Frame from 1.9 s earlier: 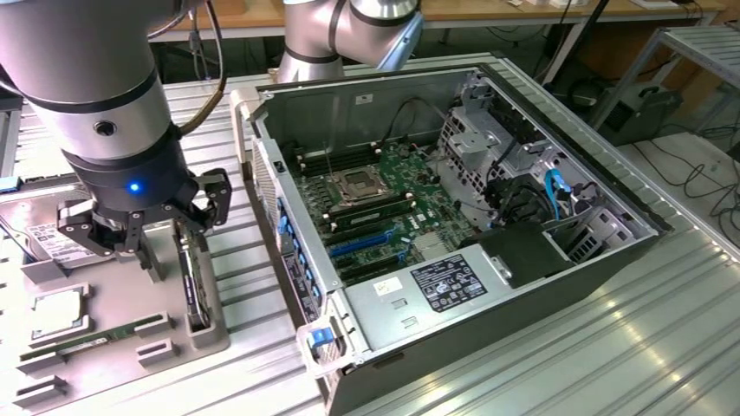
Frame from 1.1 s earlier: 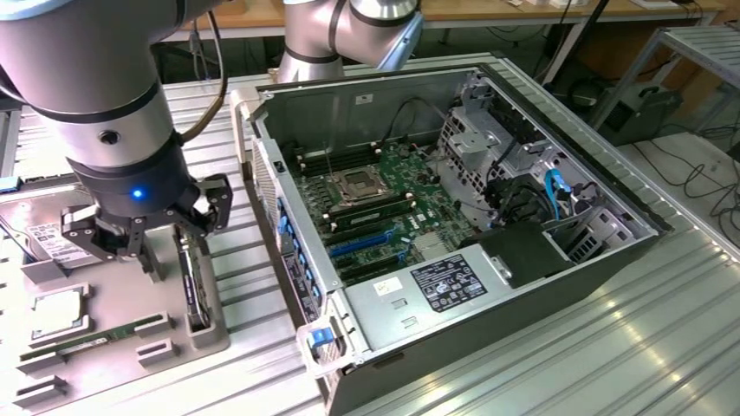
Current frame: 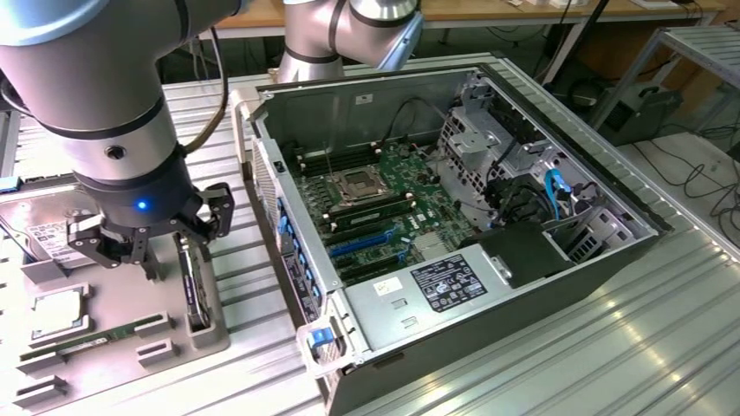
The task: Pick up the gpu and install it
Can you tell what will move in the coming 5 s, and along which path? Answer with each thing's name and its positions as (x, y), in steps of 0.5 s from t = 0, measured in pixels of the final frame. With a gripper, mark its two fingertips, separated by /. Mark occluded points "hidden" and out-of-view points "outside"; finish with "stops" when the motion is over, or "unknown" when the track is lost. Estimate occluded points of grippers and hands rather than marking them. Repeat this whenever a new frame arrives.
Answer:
gripper: (205, 257)/(156, 272) (205, 260)/(157, 274) (206, 262)/(159, 276) (207, 266)/(161, 280) (209, 269)/(163, 282) (210, 272)/(165, 285) (206, 275)/(174, 284) (207, 276)/(175, 285) (203, 278)/(182, 285) (203, 279)/(188, 283) (204, 279)/(189, 284)

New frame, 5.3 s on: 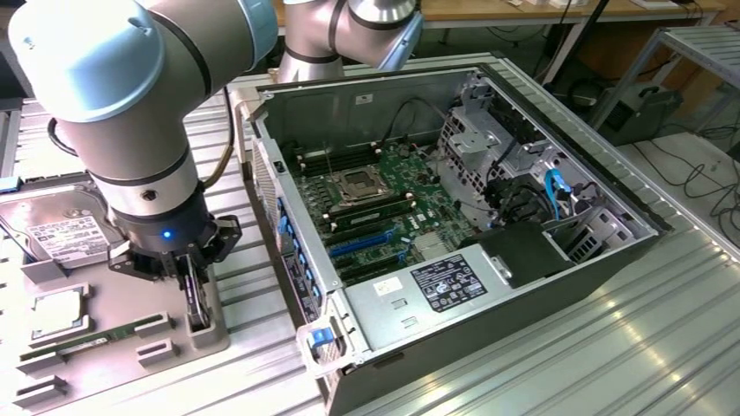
graphics card: (193, 281) (193, 281) (193, 280) (192, 277) (190, 272) (188, 266) (184, 260) (181, 253) (178, 243) (173, 231) (168, 217)
gripper: (204, 279)/(189, 284) (204, 279)/(189, 284) (204, 278)/(188, 283) (203, 275)/(187, 280) (201, 271)/(185, 275) (198, 263)/(182, 267) (196, 256)/(179, 261) (194, 251)/(177, 255) (191, 244)/(174, 249) (189, 238)/(171, 243) (181, 214)/(161, 219)

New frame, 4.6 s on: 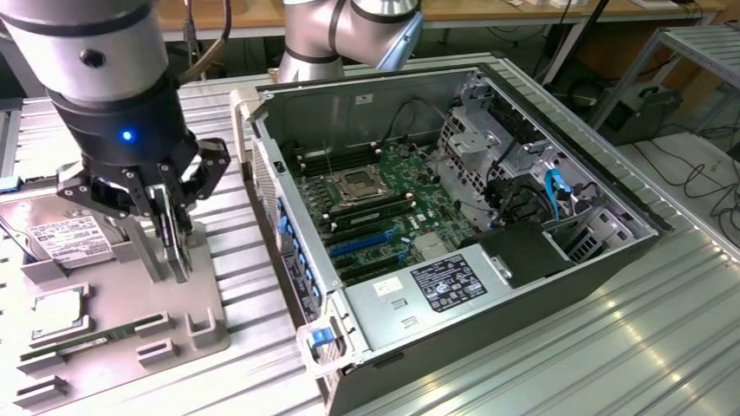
graphics card: (172, 229) (167, 214) (162, 199) (156, 184) (149, 168) (143, 154) (143, 147) (145, 146) (148, 145) (156, 143) (166, 142)
gripper: (186, 230)/(168, 235) (180, 211)/(160, 216) (175, 196)/(154, 201) (170, 182)/(148, 187) (164, 166)/(141, 171) (158, 150)/(134, 155) (157, 147)/(133, 152) (157, 147)/(133, 152) (162, 146)/(138, 151) (172, 145)/(148, 149) (181, 143)/(157, 148)

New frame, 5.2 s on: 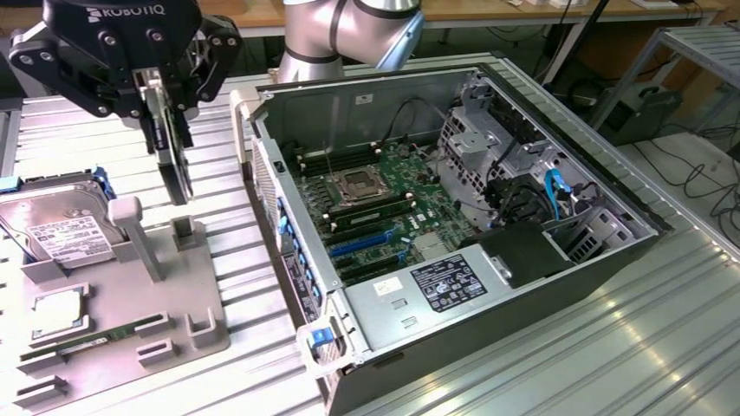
graphics card: (170, 141) (178, 140) (187, 138) (195, 138) (205, 136) (214, 135) (220, 134) (226, 132) (233, 131) (239, 131) (247, 130)
gripper: (184, 143)/(160, 147) (191, 142)/(168, 146) (199, 140)/(176, 144) (208, 139)/(186, 143) (214, 138)/(192, 142) (222, 136)/(200, 140) (229, 135)/(207, 139) (233, 135)/(211, 139) (238, 134)/(217, 138) (245, 133)/(224, 137) (250, 132)/(230, 136)

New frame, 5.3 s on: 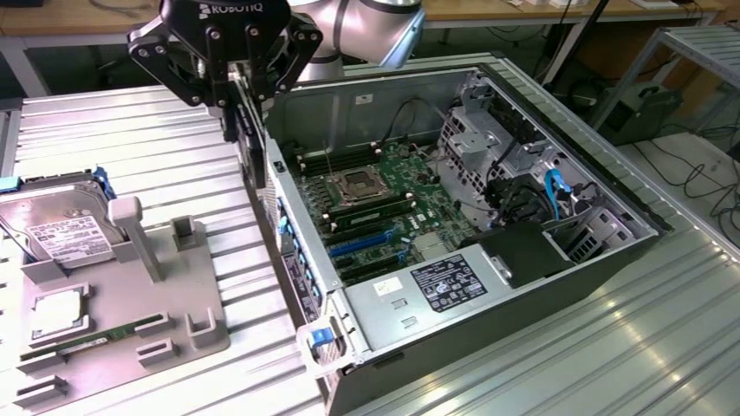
graphics card: (251, 129) (257, 129) (262, 129) (268, 128) (274, 128) (280, 127) (286, 126) (291, 126) (296, 125) (301, 124) (307, 124)
gripper: (255, 131)/(235, 135) (260, 131)/(240, 134) (265, 130)/(245, 134) (271, 129)/(251, 133) (276, 128)/(257, 132) (282, 127)/(262, 131) (287, 127)/(267, 130) (292, 126)/(273, 129) (297, 125)/(278, 129) (302, 124)/(283, 128) (306, 124)/(288, 127)

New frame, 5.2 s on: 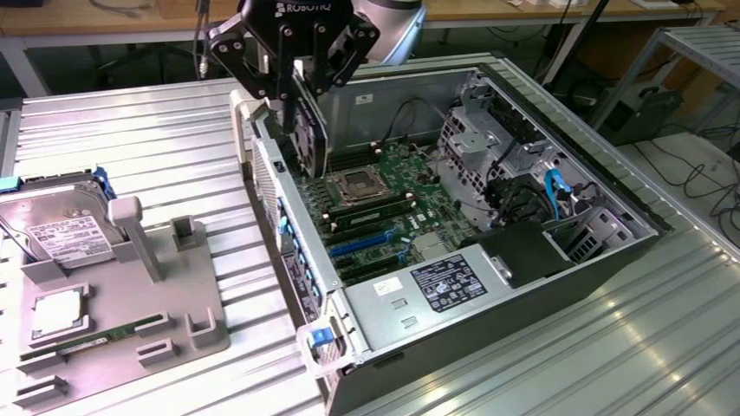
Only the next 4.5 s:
graphics card: (309, 124) (316, 122) (321, 122) (327, 121) (332, 121) (337, 120) (341, 120) (346, 119) (350, 119) (354, 118)
gripper: (308, 124)/(289, 127) (313, 123)/(294, 127) (318, 122)/(300, 126) (323, 122)/(305, 125) (328, 121)/(311, 124) (332, 120)/(315, 124) (336, 121)/(318, 124) (340, 121)/(322, 124) (344, 120)/(326, 124) (348, 120)/(331, 123)

